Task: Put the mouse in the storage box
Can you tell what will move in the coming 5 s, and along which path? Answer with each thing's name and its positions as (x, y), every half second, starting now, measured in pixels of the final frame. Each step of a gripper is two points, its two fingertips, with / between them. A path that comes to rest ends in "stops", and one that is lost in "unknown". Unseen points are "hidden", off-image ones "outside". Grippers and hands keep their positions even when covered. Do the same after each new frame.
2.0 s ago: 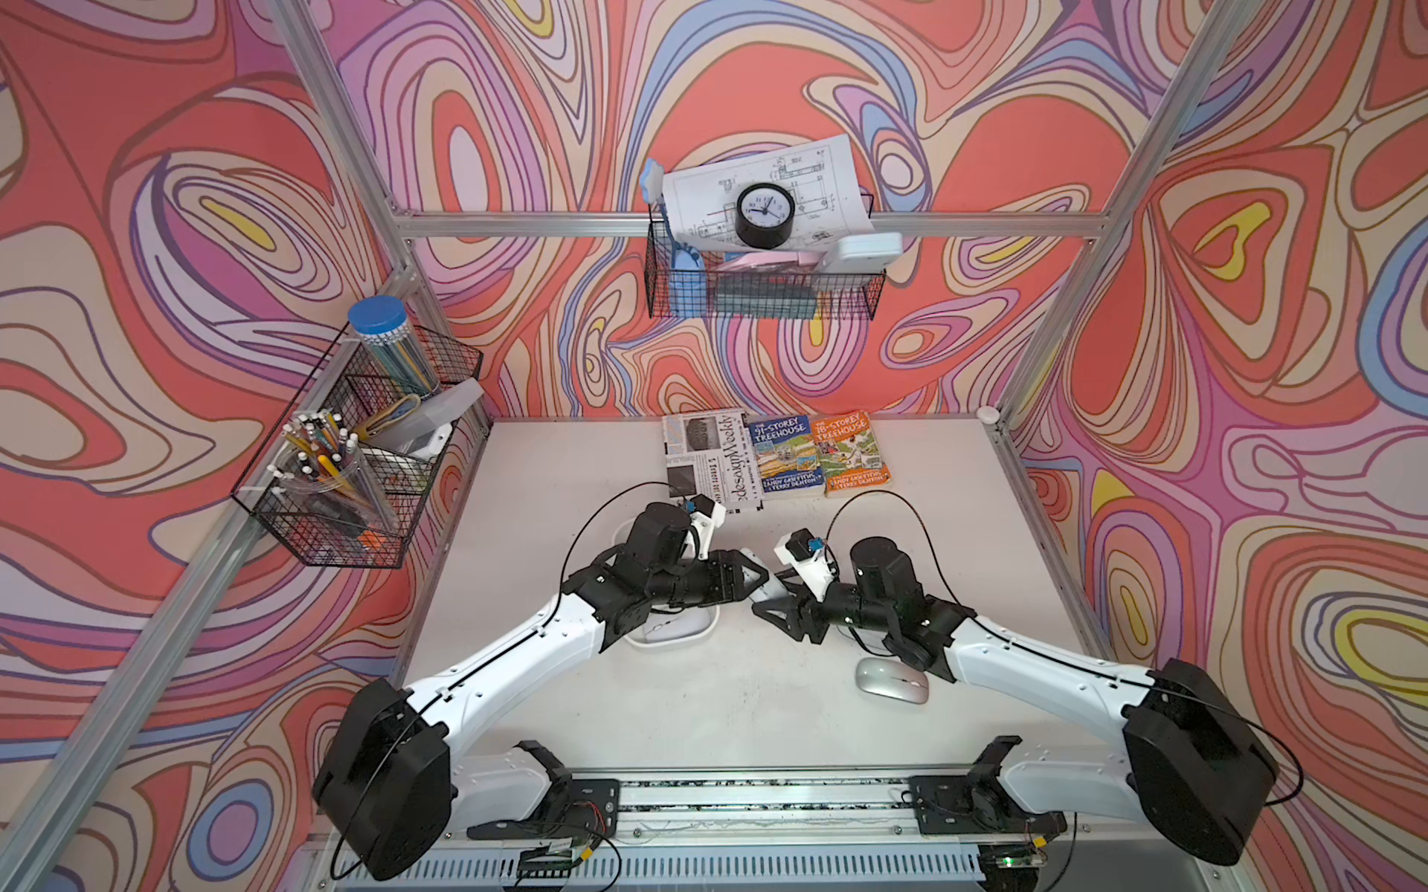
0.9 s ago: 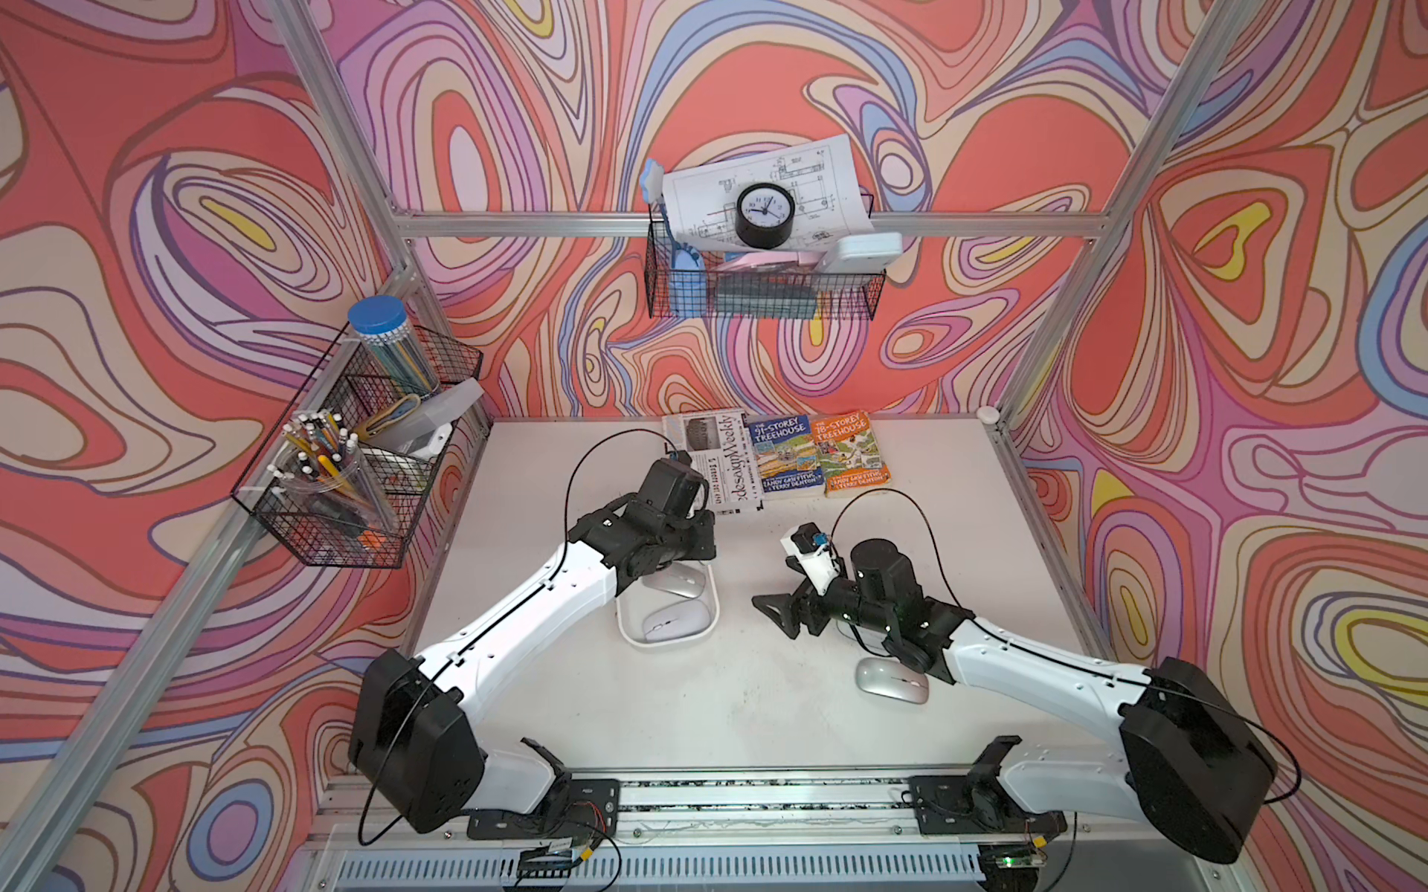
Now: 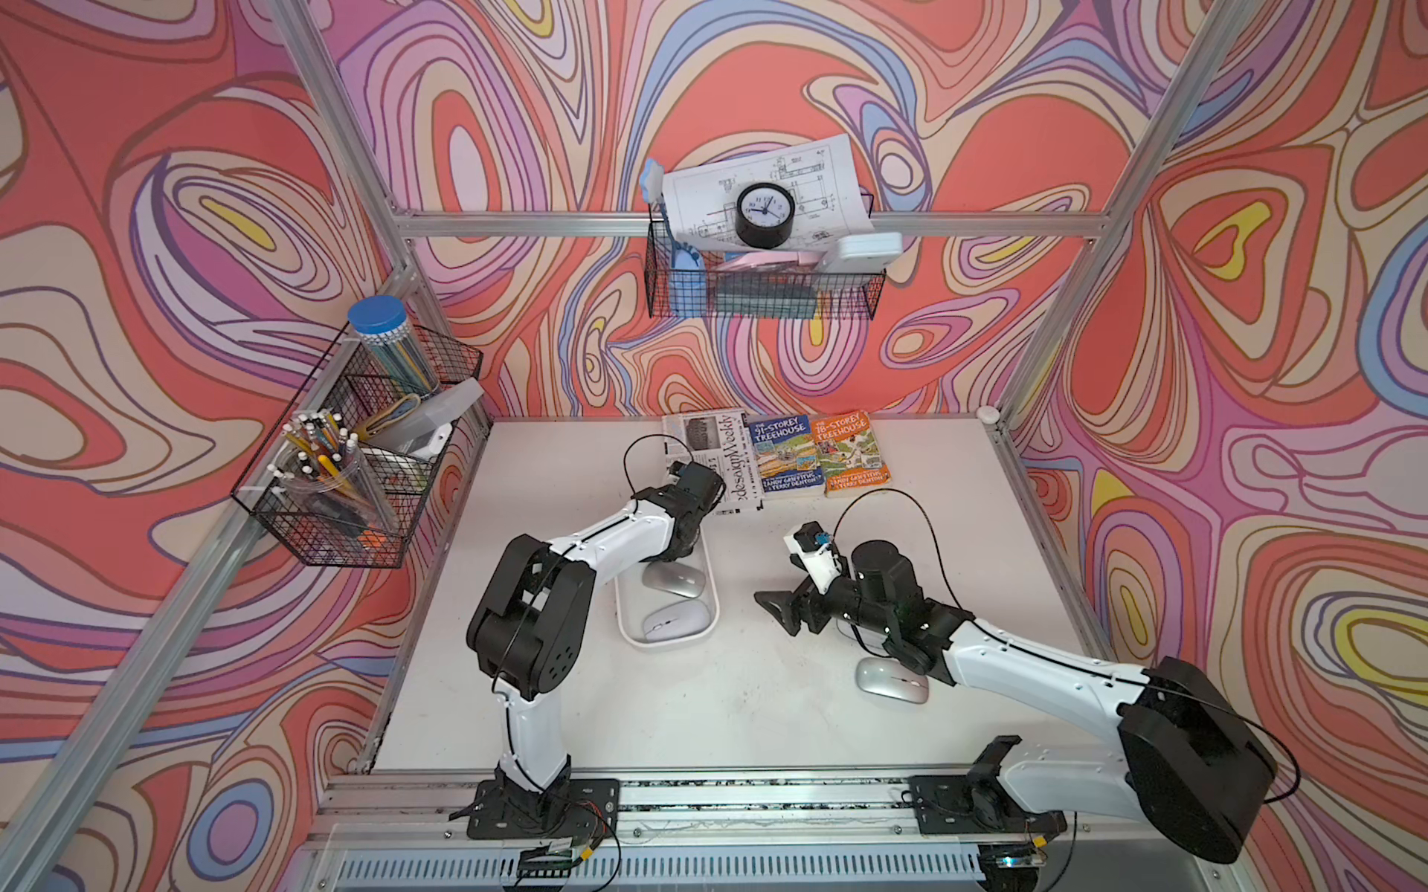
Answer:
light grey mouse: hidden hidden hidden (870, 627) (870, 627) (870, 628) (868, 636) (864, 637) (862, 638) (847, 609) (811, 583)
robot's left gripper: (645, 527)/(653, 530) (643, 529)/(651, 532) (640, 540)/(669, 547) (649, 539)/(693, 542) (666, 556)/(710, 554) (667, 565)/(710, 563) (667, 567)/(710, 564) (667, 567)/(710, 564) (666, 568)/(710, 566) (668, 570)/(712, 567) (710, 561)/(742, 557)
robot's right gripper: (758, 596)/(790, 560) (757, 597)/(790, 562) (757, 597)/(790, 562) (761, 592)/(797, 561) (819, 557)/(865, 559) (838, 592)/(885, 604) (839, 611)/(887, 627) (835, 630)/(882, 638) (842, 636)/(880, 639) (837, 629)/(870, 631) (793, 587)/(816, 578)

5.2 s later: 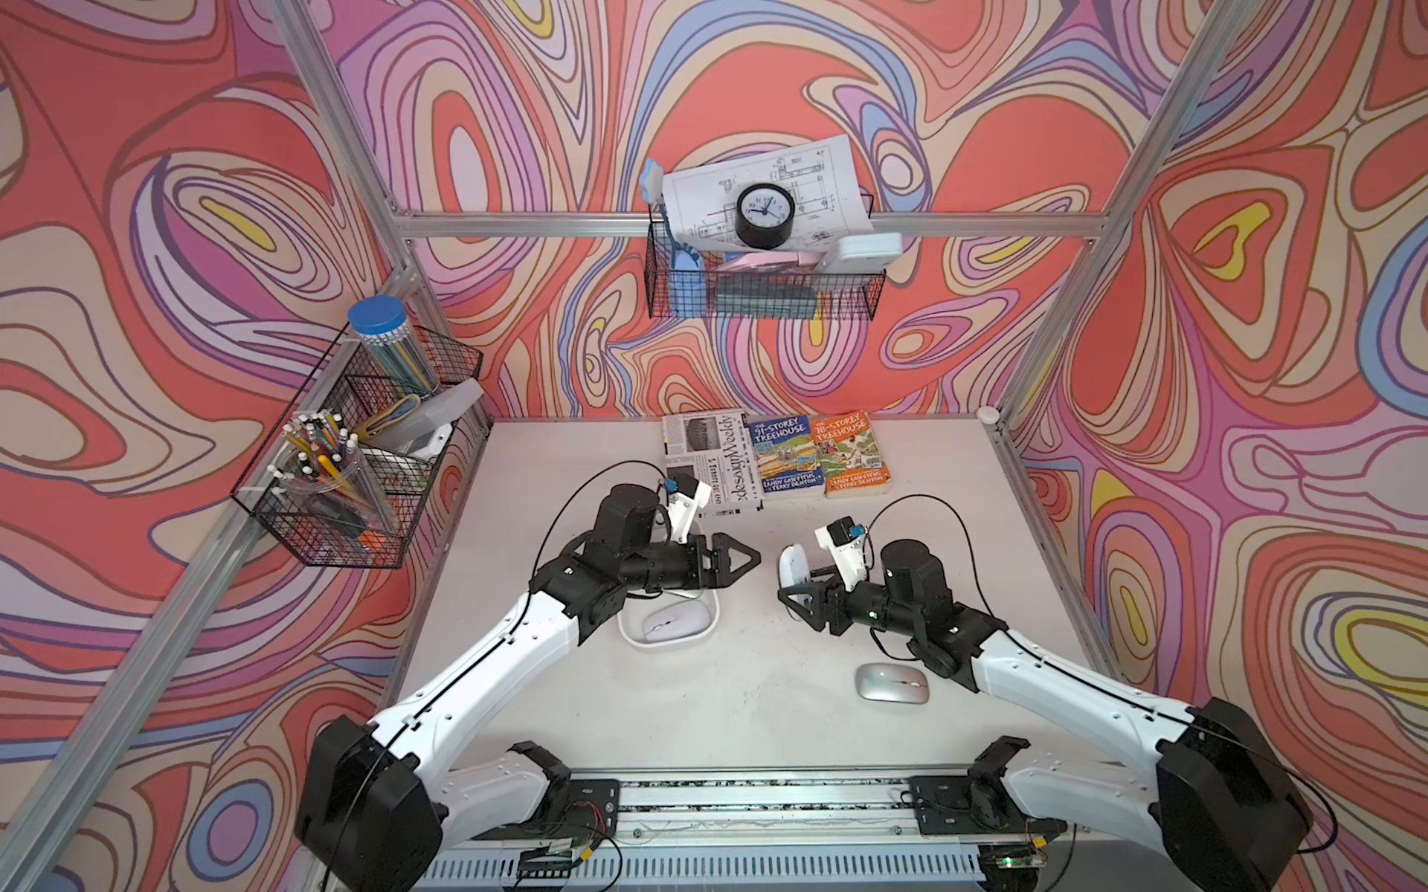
light grey mouse: (794, 573) (783, 590) (777, 591) (742, 584) (689, 581) hidden hidden hidden (676, 600) hidden hidden
robot's left gripper: (730, 563)/(760, 560) (763, 577)/(792, 576) (776, 574)/(789, 573) (760, 567)/(766, 567) (671, 531)/(679, 532) (662, 540)/(669, 542) (654, 552)/(661, 555) (651, 557)/(686, 569) (657, 545)/(704, 556) (666, 558)/(713, 565) (665, 566)/(713, 572)
robot's right gripper: (781, 593)/(800, 580) (768, 605)/(784, 588) (764, 606)/(781, 588) (756, 608)/(787, 579) (768, 597)/(805, 570) (769, 598)/(807, 571) (769, 597)/(808, 570) (769, 597)/(808, 570) (774, 583)/(819, 567) (841, 616)/(899, 632) (917, 616)/(975, 652)

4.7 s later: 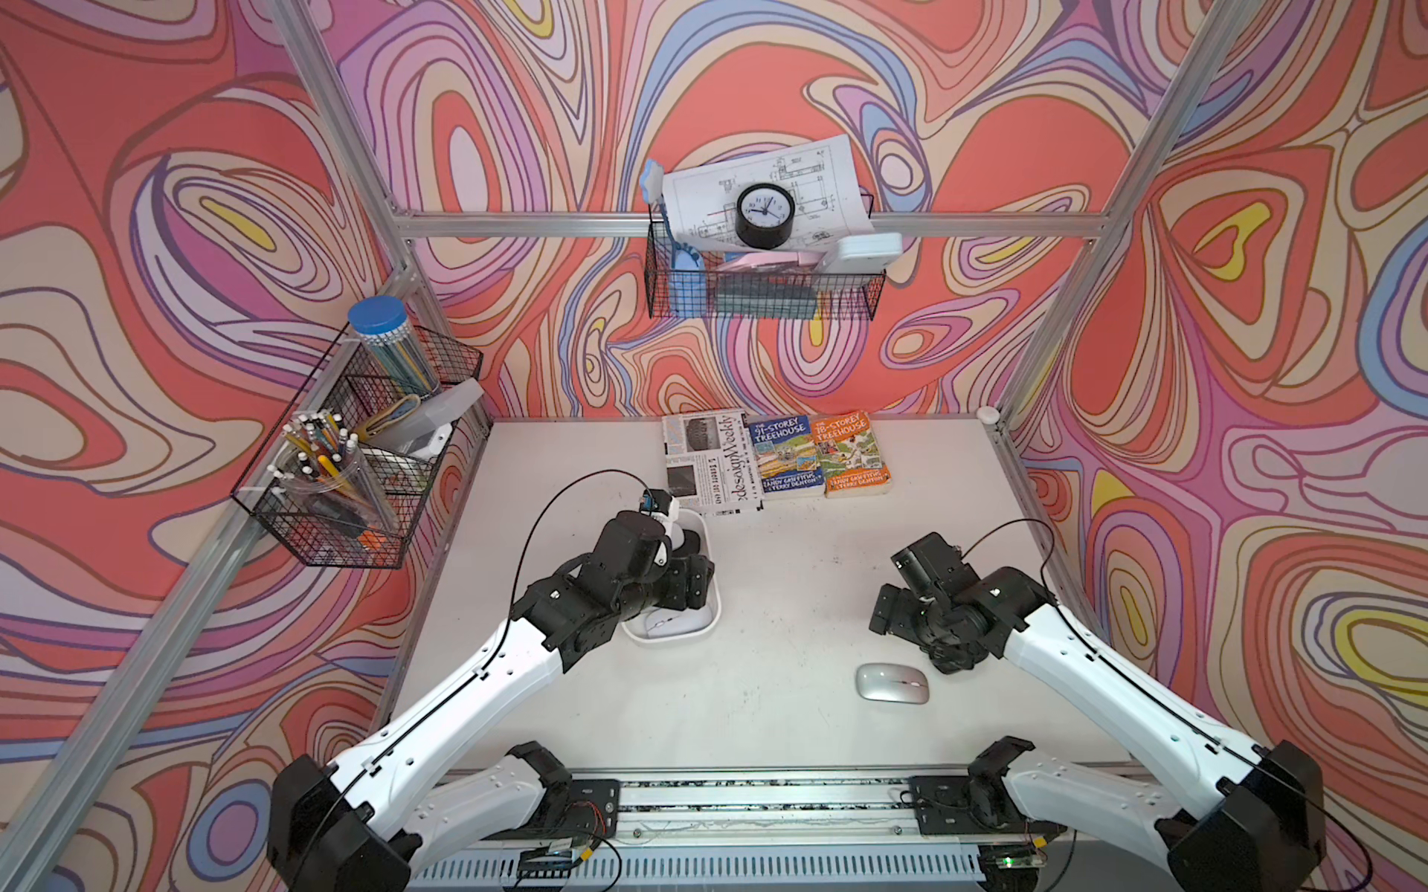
black mouse: (957, 649) (957, 649) (946, 641) (938, 634) (935, 632) (935, 592) (899, 568) (829, 580) (774, 595) stops
robot's left gripper: (665, 562)/(712, 568) (665, 566)/(712, 573) (664, 568)/(712, 574) (664, 569)/(712, 575) (665, 570)/(713, 576) (676, 574)/(721, 577) (675, 569)/(719, 570) (708, 576)/(743, 575) (755, 583)/(789, 583) (770, 597)/(798, 597) (773, 598)/(783, 598)
robot's right gripper: (878, 618)/(939, 644) (921, 622)/(976, 660) (914, 628)/(964, 666) (915, 627)/(958, 658) (918, 622)/(951, 643) (915, 586)/(947, 604) (887, 567)/(915, 578) (789, 587)/(809, 568) (761, 616)/(775, 585) stops

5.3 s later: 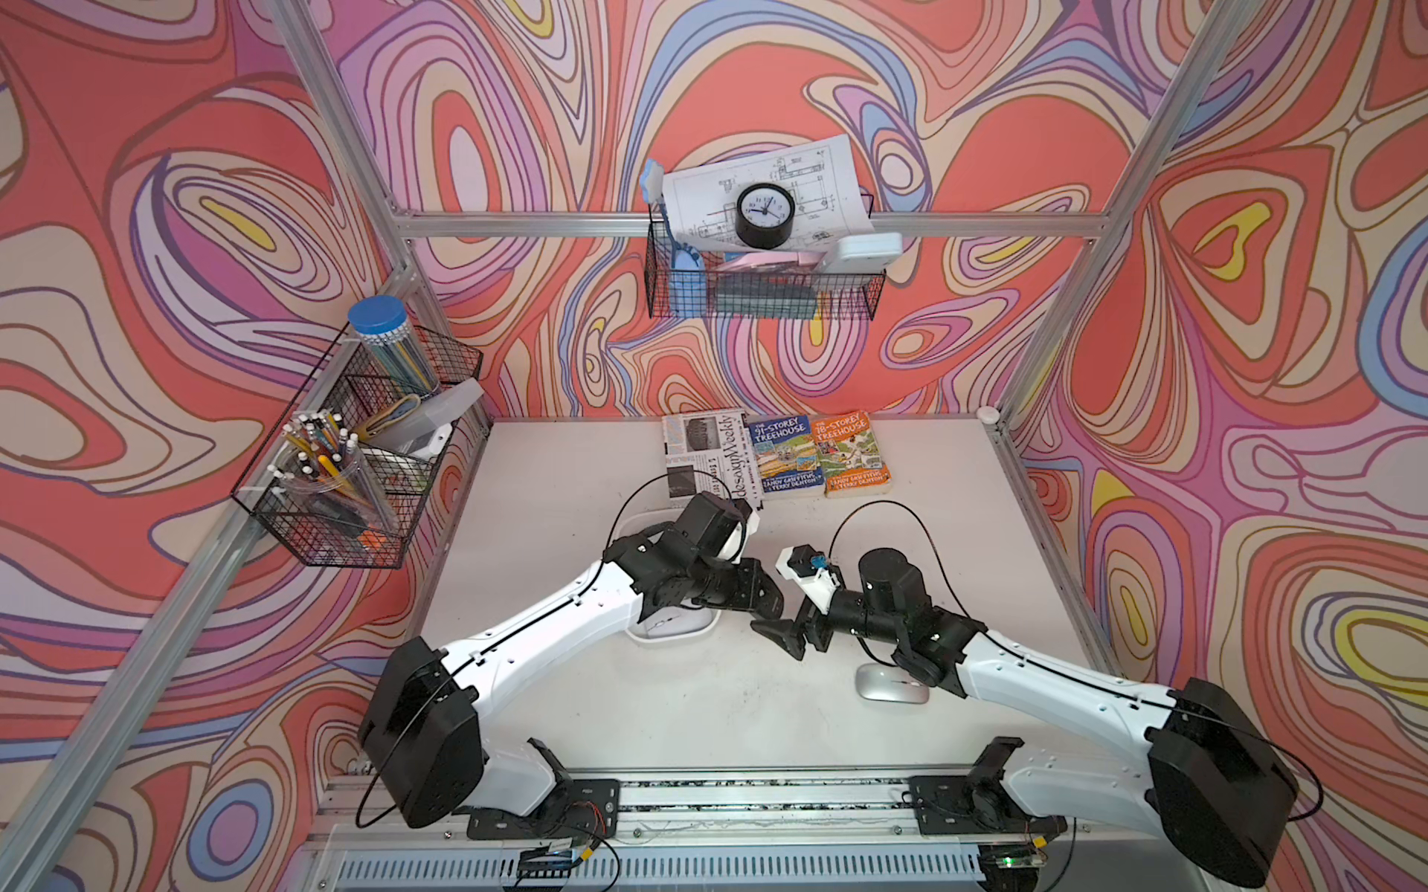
black mouse: (765, 595) (705, 580) hidden hidden (656, 615) stops
silver mouse: (892, 682) (892, 682) (892, 682) (892, 682) (892, 682) (892, 682) (892, 682) (890, 695) (880, 721) (871, 723) (843, 688)
robot's left gripper: (760, 593)/(773, 593) (684, 574)/(698, 577) (657, 591)/(670, 595) (649, 601)/(663, 605) (643, 604)/(687, 615) (648, 584)/(704, 592) (659, 583)/(716, 590) (667, 584)/(723, 591) (667, 586)/(723, 593) (668, 588)/(723, 596) (681, 590)/(733, 595)
robot's right gripper: (754, 623)/(778, 571) (761, 610)/(793, 565) (771, 594)/(812, 558) (777, 588)/(822, 557) (784, 584)/(830, 558) (814, 569)/(863, 562) (845, 617)/(894, 632) (859, 654)/(908, 678) (844, 704)/(898, 714) (850, 724)/(890, 720) (825, 686)/(860, 678)

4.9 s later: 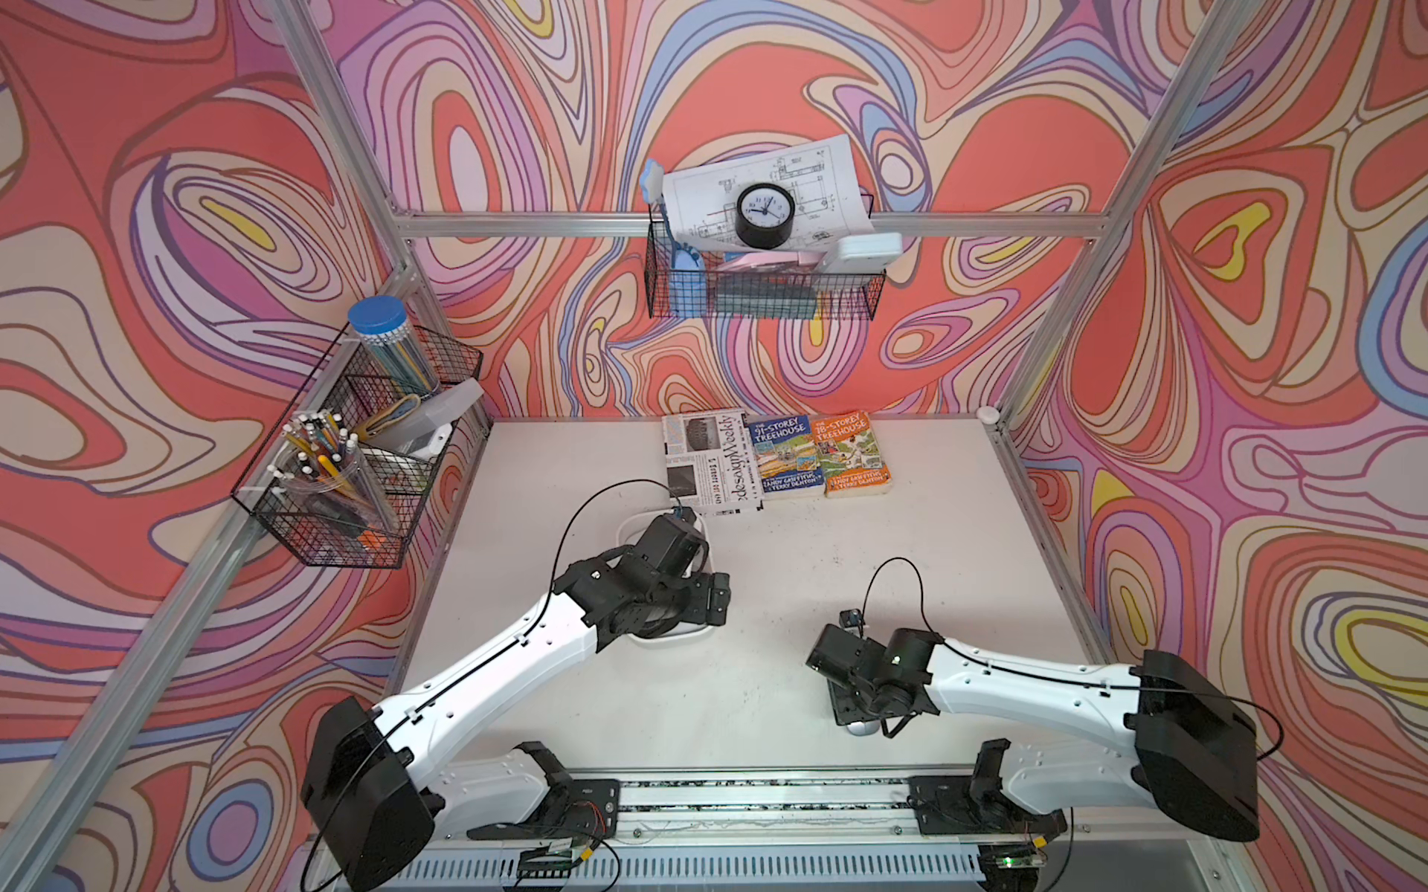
silver mouse: (859, 702) (781, 629) (754, 622) (726, 594) (697, 565) (683, 552) (672, 542) (668, 552) stops
robot's left gripper: (673, 590)/(728, 596) (725, 589)/(756, 583) (742, 610)/(765, 605) (752, 620)/(755, 620) (705, 557)/(710, 554) (688, 534)/(693, 530) (679, 527)/(683, 523) (672, 544)/(680, 538) (629, 538)/(671, 516) (554, 550)/(610, 539) (541, 558)/(596, 554)
robot's right gripper: (839, 702)/(875, 697) (769, 652)/(794, 630) (742, 645)/(764, 619) (736, 645)/(758, 617) (739, 633)/(779, 593) (753, 621)/(794, 591) (754, 618)/(795, 588) (756, 618)/(797, 588) (779, 569)/(824, 552) (885, 483)/(942, 495) (917, 520)/(968, 531)

